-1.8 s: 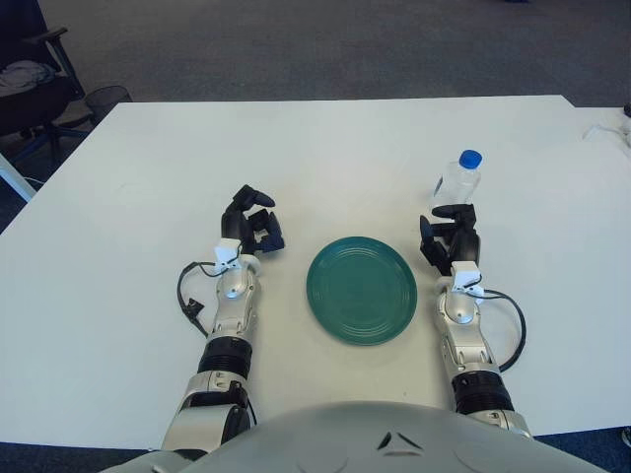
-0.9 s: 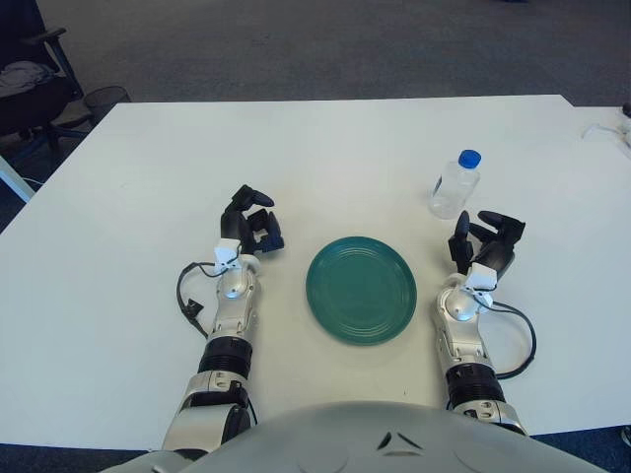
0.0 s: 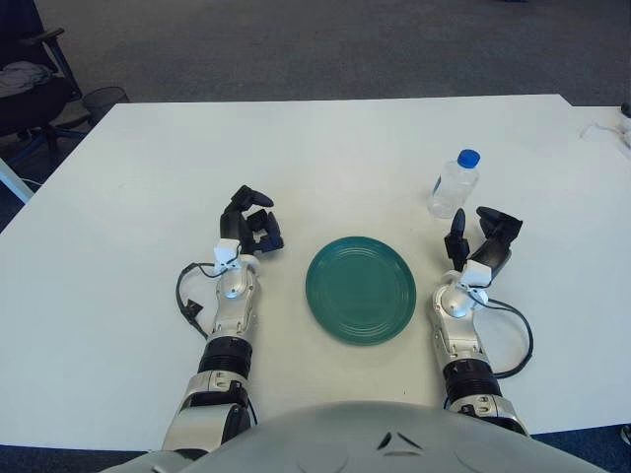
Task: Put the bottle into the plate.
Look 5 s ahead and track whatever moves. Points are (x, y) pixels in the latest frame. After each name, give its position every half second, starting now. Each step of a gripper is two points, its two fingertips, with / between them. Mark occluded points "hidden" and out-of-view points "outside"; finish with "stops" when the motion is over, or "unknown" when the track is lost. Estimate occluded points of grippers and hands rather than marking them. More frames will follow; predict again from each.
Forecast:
clear plastic bottle with blue cap: (455, 186) (455, 186) (451, 184) (447, 182) stops
right gripper: (460, 209)/(477, 210) (430, 208)/(480, 188) (425, 211)/(485, 190) (420, 215)/(491, 193) (422, 216)/(501, 196) (435, 212)/(519, 199) (444, 200)/(527, 191) (436, 188)/(513, 175) (433, 184)/(508, 167) (431, 179)/(505, 161) (428, 174)/(499, 155)

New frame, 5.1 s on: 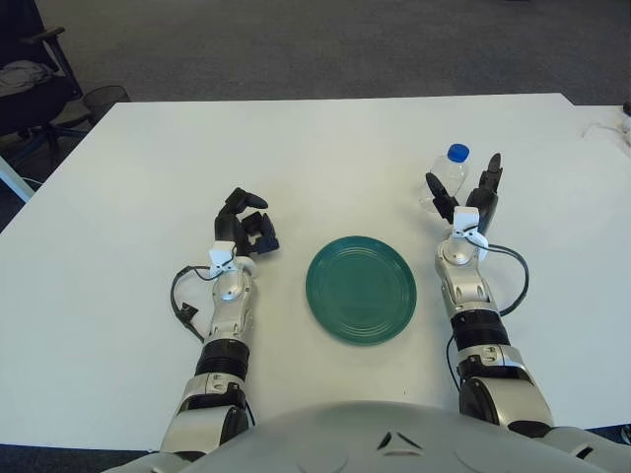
clear plastic bottle with blue cap: (445, 180) (441, 177) (438, 174) (433, 173) (432, 172) (432, 172) (431, 172) (426, 170) (420, 172) stops
right gripper: (428, 173)/(498, 154) (421, 169)/(486, 147) (414, 164)/(474, 141) (412, 167)/(469, 146) (411, 168)/(467, 150) (411, 168)/(465, 151) (409, 170)/(455, 150) (403, 173)/(442, 153) (397, 178)/(429, 160) (399, 178)/(422, 164) (404, 173)/(421, 164)

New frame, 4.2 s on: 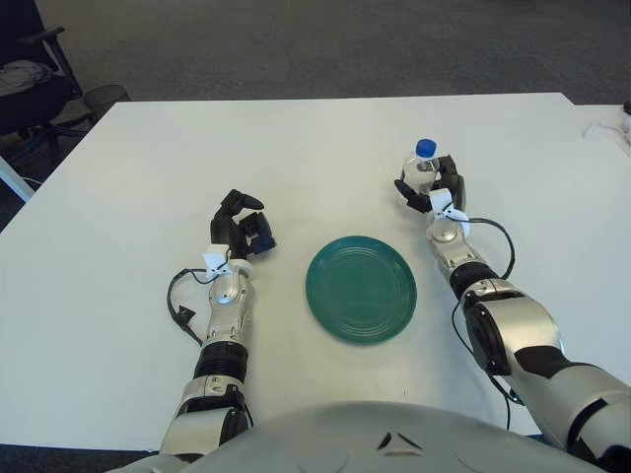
clear plastic bottle with blue cap: (418, 174) (421, 174) (424, 174) (430, 159) (423, 144) (390, 176) (367, 215) (365, 225) (364, 235) (364, 240) (365, 245)
right gripper: (395, 180)/(423, 164) (401, 176)/(422, 164) (406, 171)/(420, 164) (410, 155)/(427, 146) (399, 148)/(418, 125) (365, 192)/(378, 153) (352, 239)/(348, 190) (355, 248)/(348, 201) (358, 257)/(347, 213) (362, 258)/(347, 220) (367, 259)/(348, 228)

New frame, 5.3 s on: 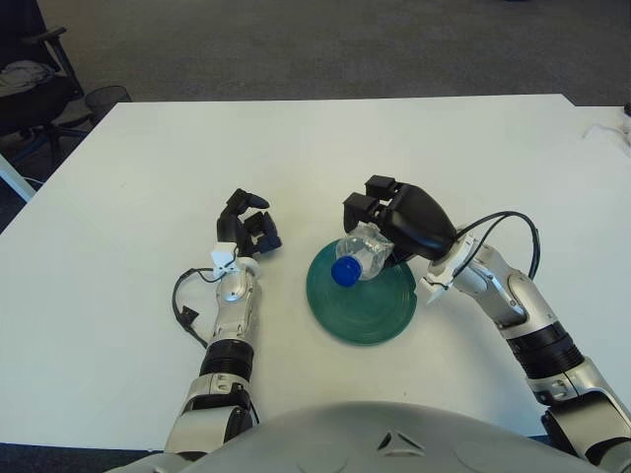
clear plastic bottle with blue cap: (365, 248) (364, 254) (363, 260) (363, 263) (362, 265) (361, 263) (356, 270) (359, 290) (368, 303) stops
right gripper: (370, 260)/(348, 233) (371, 264)/(347, 239) (373, 268)/(346, 245) (374, 270)/(345, 248) (374, 271)/(344, 250) (374, 273)/(343, 245) (376, 280)/(335, 232) (379, 285)/(327, 222) (382, 283)/(326, 213) (385, 263)/(336, 188) (400, 200)/(377, 126)

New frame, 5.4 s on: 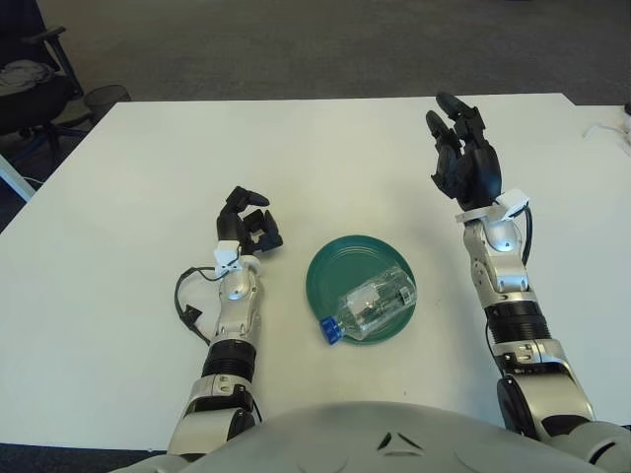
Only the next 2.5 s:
right gripper: (445, 148)/(438, 95) (434, 166)/(429, 132) (431, 178)/(434, 143) (425, 196)/(433, 161) (421, 210)/(429, 176) (420, 216)/(425, 184)

